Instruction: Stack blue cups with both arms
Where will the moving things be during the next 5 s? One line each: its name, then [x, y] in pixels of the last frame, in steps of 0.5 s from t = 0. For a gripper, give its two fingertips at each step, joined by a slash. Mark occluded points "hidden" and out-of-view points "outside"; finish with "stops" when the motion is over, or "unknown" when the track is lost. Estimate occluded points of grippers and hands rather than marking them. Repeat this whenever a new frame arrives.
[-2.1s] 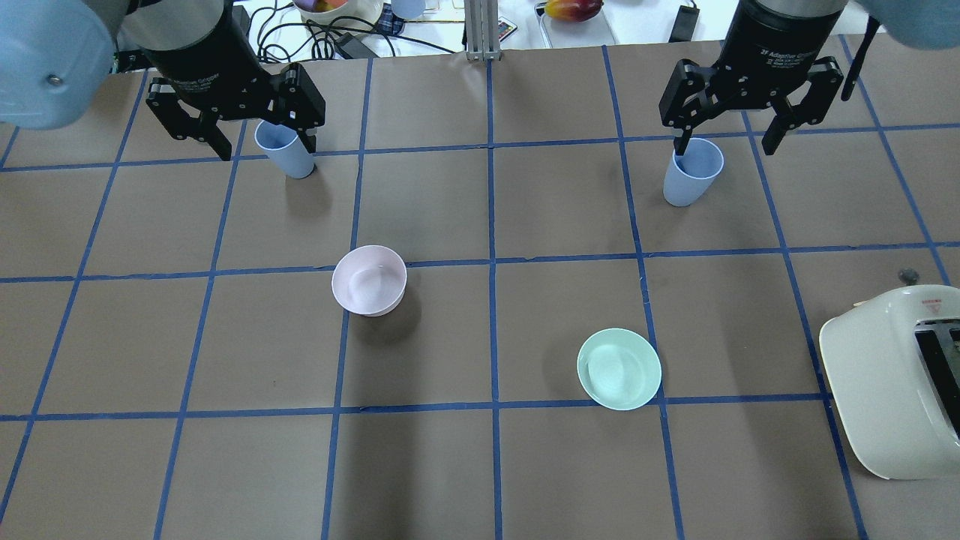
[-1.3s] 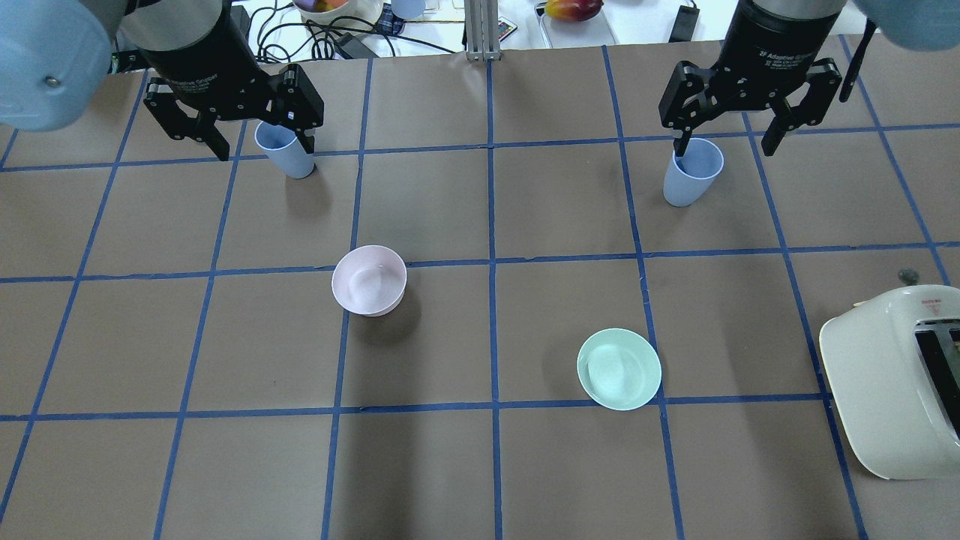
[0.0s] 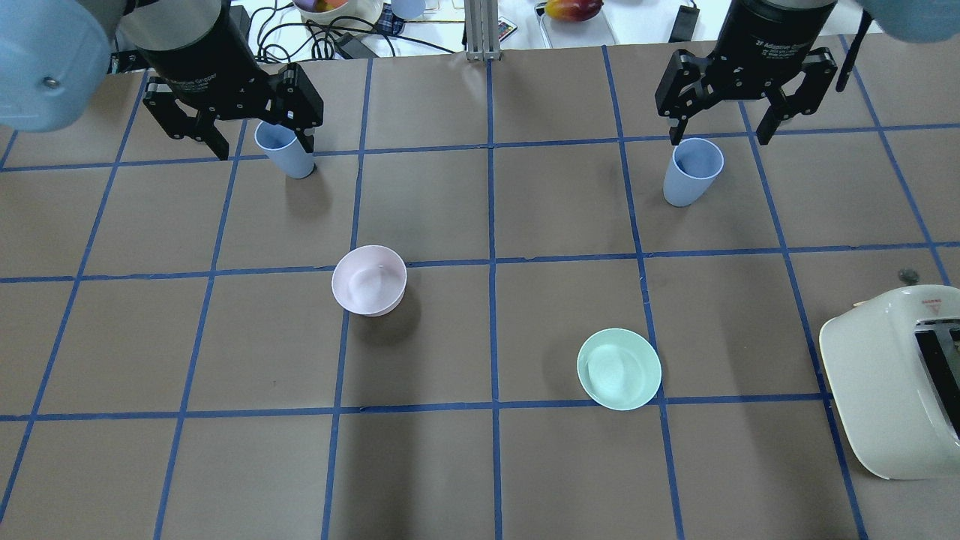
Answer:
blue cup: [285, 145] [285, 145] [285, 145] [285, 145] [285, 145] [285, 145] [287, 145] [302, 143] [344, 146] [434, 183] [475, 231]
robot's left gripper: [231, 154]/[308, 147] [232, 155]/[309, 148] [241, 141]/[315, 132] [279, 103]/[339, 96] [277, 92]/[330, 88] [278, 115]/[328, 114] [290, 133]/[327, 132] [307, 129]/[309, 129] [367, 125]/[369, 125] [479, 164]/[481, 163] [500, 223]/[503, 223]
robot's right gripper: [676, 140]/[757, 140] [678, 144]/[758, 144] [678, 143]/[757, 143] [674, 148]/[751, 147] [674, 145]/[751, 145] [676, 141]/[754, 140] [675, 137]/[752, 137] [675, 132]/[753, 132] [677, 127]/[755, 126] [678, 126]/[754, 121] [715, 111]/[788, 109]

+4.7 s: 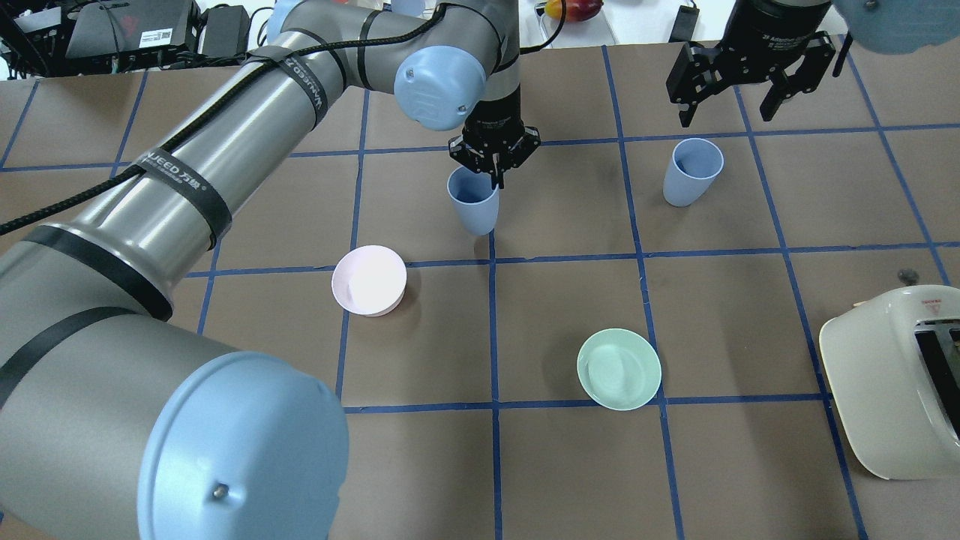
blue cup: [474, 199] [475, 256] [476, 282] [478, 290] [482, 288] [486, 293] stops
blue cup: [691, 171] [691, 171] [692, 171] [693, 172] [694, 173] [693, 175] [696, 165] [663, 158] [588, 180] [515, 228] [486, 266]
robot's left gripper: [496, 185]/[498, 185] [500, 248]/[503, 247] [496, 270]/[498, 270] [500, 275]/[503, 275] [505, 270]/[507, 270] [493, 274]/[519, 269] [466, 257]/[525, 244] [389, 168]/[457, 156] [308, 130]/[382, 123] [277, 147]/[350, 140] [264, 142]/[338, 136]
robot's right gripper: [688, 120]/[762, 115] [725, 111]/[794, 110] [718, 132]/[775, 125] [714, 168]/[767, 163] [702, 179]/[750, 177] [710, 179]/[723, 179] [720, 165]/[723, 165] [698, 157]/[702, 157] [611, 174]/[615, 174] [535, 239]/[539, 239] [515, 269]/[519, 269]

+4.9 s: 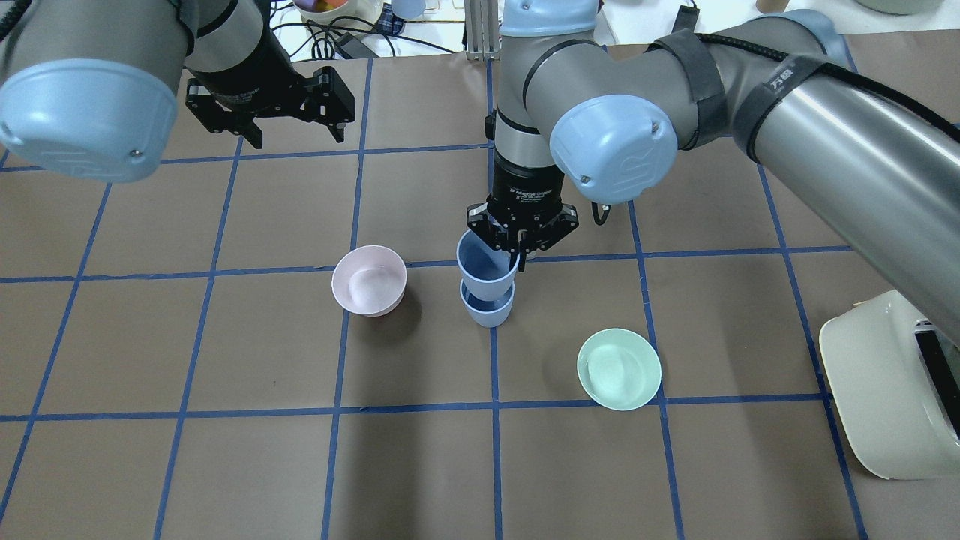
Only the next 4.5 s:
robot's right gripper: [516, 265]/[519, 265] [515, 275]/[519, 275] [514, 276]/[518, 276] [494, 262]/[530, 263] [516, 201]/[584, 206] [589, 171]/[662, 171] [664, 188]/[744, 184] [683, 220]/[768, 214] [687, 214]/[773, 208] [684, 211]/[770, 205]

